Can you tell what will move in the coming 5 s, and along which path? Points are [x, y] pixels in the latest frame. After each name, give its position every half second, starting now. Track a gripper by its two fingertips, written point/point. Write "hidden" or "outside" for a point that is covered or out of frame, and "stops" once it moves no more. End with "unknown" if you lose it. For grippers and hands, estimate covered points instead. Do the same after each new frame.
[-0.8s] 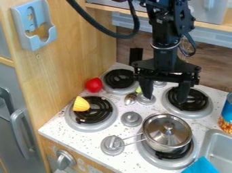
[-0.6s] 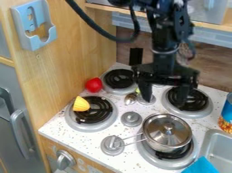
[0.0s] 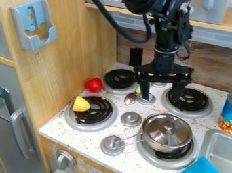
black robot gripper: [146, 100]/[174, 101] [143, 100]/[166, 96] [135, 95]/[153, 88] [123, 95]/[139, 86] [109, 98]/[125, 89] [95, 101]/[111, 91] [86, 104]/[102, 94] [84, 107]/[99, 95] [82, 110]/[97, 98] [76, 111]/[91, 99] [73, 112]/[87, 100]

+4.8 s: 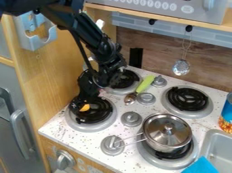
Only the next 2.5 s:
yellow toy corn piece: [81, 104] [82, 104] [87, 96] [100, 79] [114, 81] [129, 93]
black robot gripper: [73, 112]/[88, 100] [74, 112]/[85, 101] [80, 103]/[89, 94] [93, 85]/[102, 77] [107, 88]/[116, 79] [121, 100]/[131, 91]

